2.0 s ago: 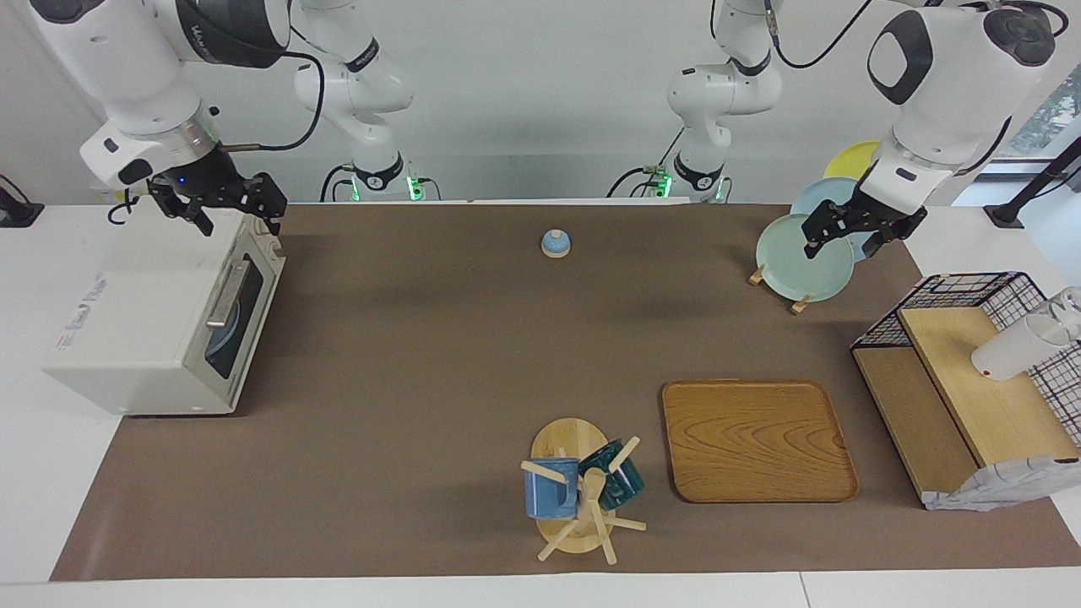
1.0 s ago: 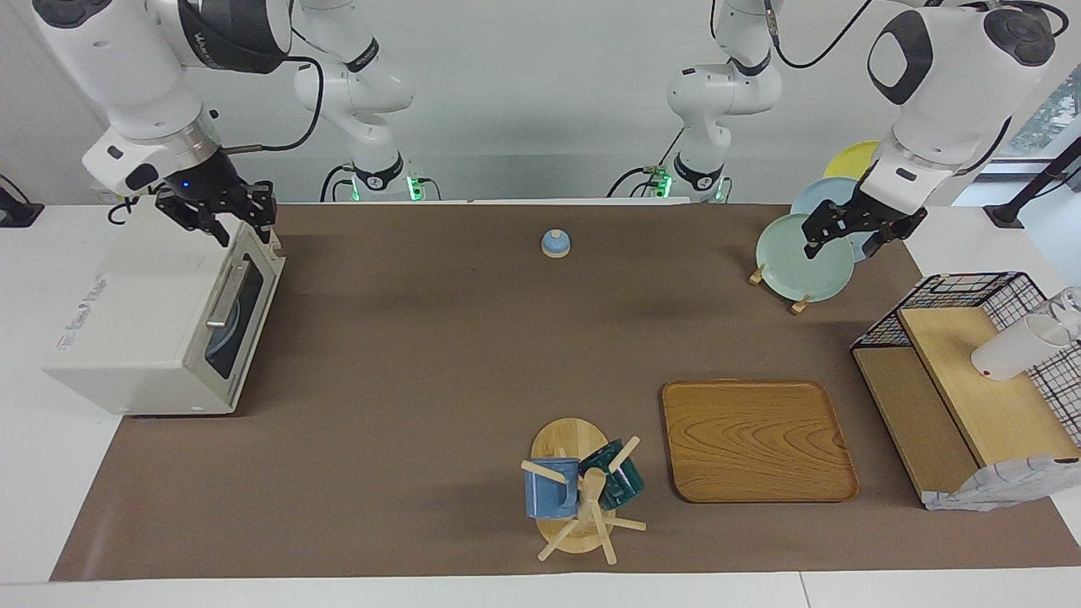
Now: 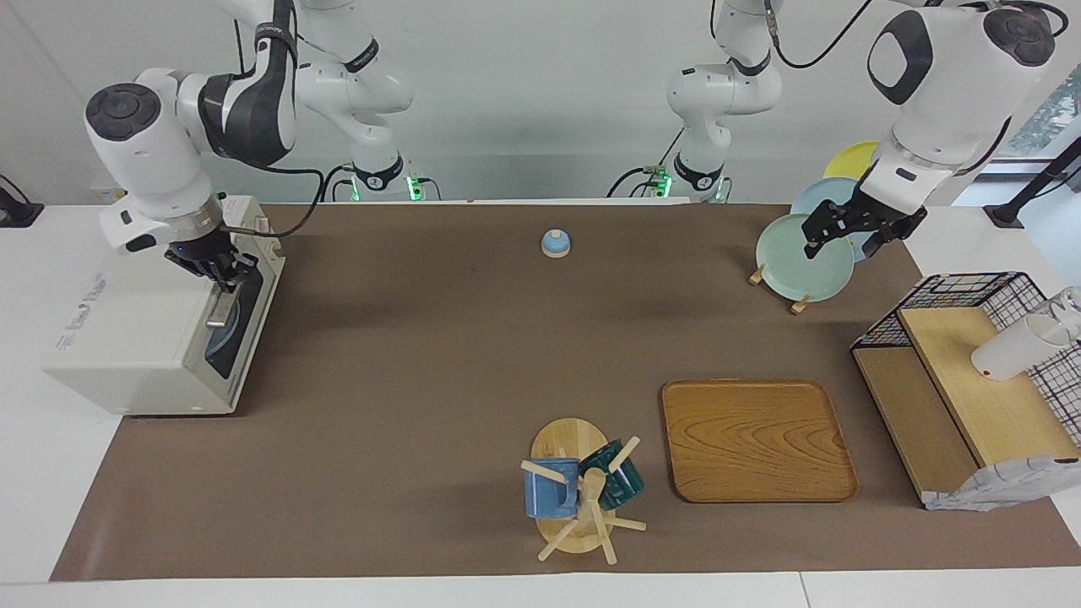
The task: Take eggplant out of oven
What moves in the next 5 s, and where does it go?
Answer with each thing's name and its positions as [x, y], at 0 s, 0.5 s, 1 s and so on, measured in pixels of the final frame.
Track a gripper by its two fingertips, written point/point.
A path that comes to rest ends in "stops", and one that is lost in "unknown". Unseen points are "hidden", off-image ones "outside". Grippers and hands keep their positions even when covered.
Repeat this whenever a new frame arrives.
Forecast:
toaster oven door: [241, 321] [244, 321] [255, 323] [286, 335] [294, 343] stops
light blue plate: [228, 328] [228, 328] [228, 328] [230, 328] [235, 328] [235, 328] [235, 328] [235, 328] [235, 328] [252, 331] [301, 324]
dark purple eggplant: hidden hidden hidden [228, 324] [240, 326] [240, 326] [240, 326] [240, 326] [240, 326] [260, 328] [309, 320]
robot's right gripper: [229, 289]/[229, 289] [233, 294]/[234, 295] [285, 308]/[286, 308] [332, 338]/[332, 338] [342, 355]/[343, 355] [345, 342]/[350, 342] [285, 319]/[306, 320] [279, 320]/[299, 321] [280, 323]/[293, 323] [293, 321]/[295, 321] [381, 303]/[382, 303]

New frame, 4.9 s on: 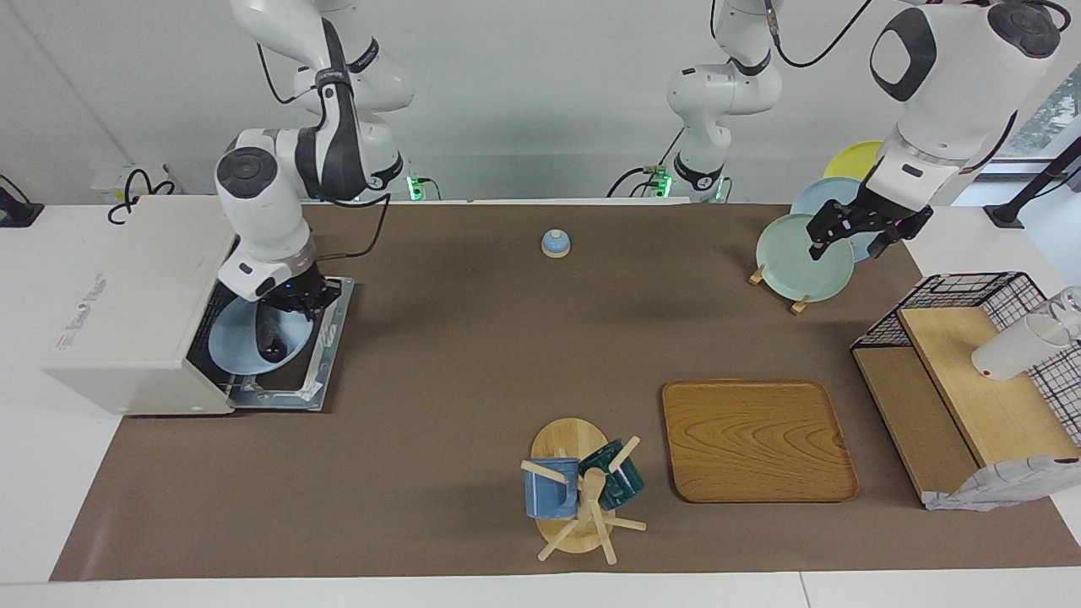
toaster oven door: [294, 343] [294, 343] [294, 343] [294, 343] [294, 343] [294, 343] [294, 343] [294, 343] [294, 343] [290, 339] [262, 324]
light blue plate: [260, 333] [408, 301] [501, 305] [554, 312] stops
dark purple eggplant: [269, 329] [417, 298] [506, 302] [556, 309] [562, 315] [564, 316] [564, 316] [564, 316] [564, 317] [569, 320] [656, 348]
robot's left gripper: [821, 256]/[875, 254] [820, 257]/[875, 254] [828, 258]/[882, 254] [828, 259]/[882, 256] [820, 261]/[873, 259] [716, 263]/[768, 260] [573, 290]/[619, 288] [534, 305]/[575, 300] [541, 310]/[570, 307] [553, 314]/[565, 312] [638, 331]/[650, 329]
robot's right gripper: [351, 309]/[352, 309] [470, 287]/[471, 287] [590, 298]/[591, 298] [600, 311]/[603, 311] [580, 304]/[595, 305] [442, 320]/[443, 320] [373, 348]/[373, 348] [354, 352]/[354, 352] [342, 353]/[342, 353] [334, 346]/[335, 346] [283, 316]/[283, 316]

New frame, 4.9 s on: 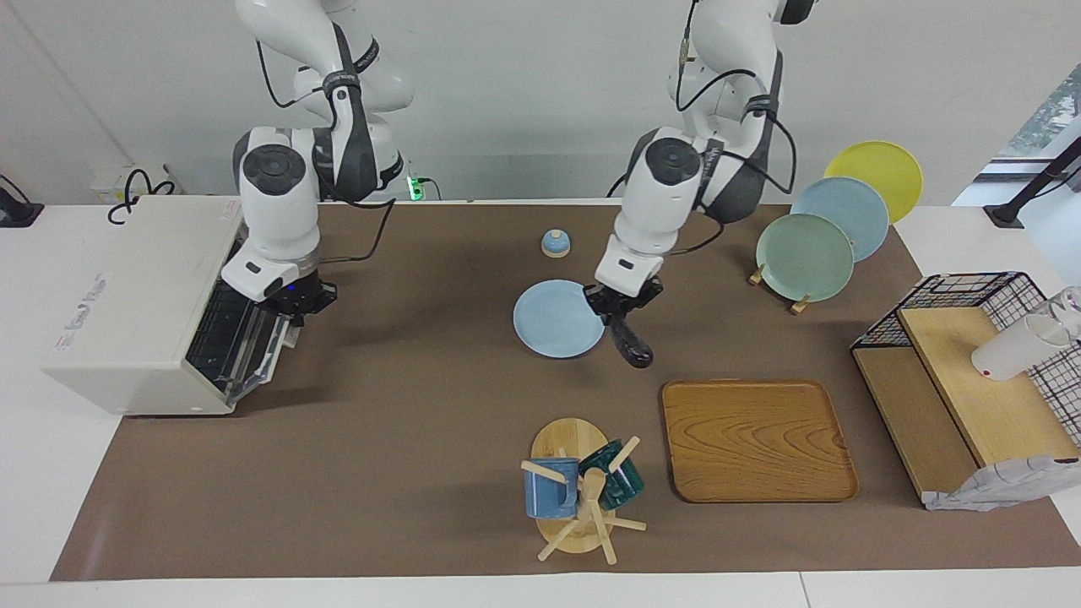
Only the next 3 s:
toaster oven door: [267, 324] [250, 322] stops
dark purple eggplant: [625, 336] [740, 382] [786, 433] [777, 451] stops
robot's left gripper: [602, 322]/[614, 320] [733, 361]/[746, 359] [772, 423]/[785, 422] [763, 435]/[779, 434] [758, 426]/[806, 424] [800, 352]/[853, 349] [826, 246]/[882, 242]
robot's right gripper: [301, 325]/[302, 325] [240, 299]/[240, 299] [230, 258]/[231, 258] [221, 255]/[269, 251] [232, 248]/[292, 246] [225, 247]/[285, 245] [222, 242]/[284, 240]

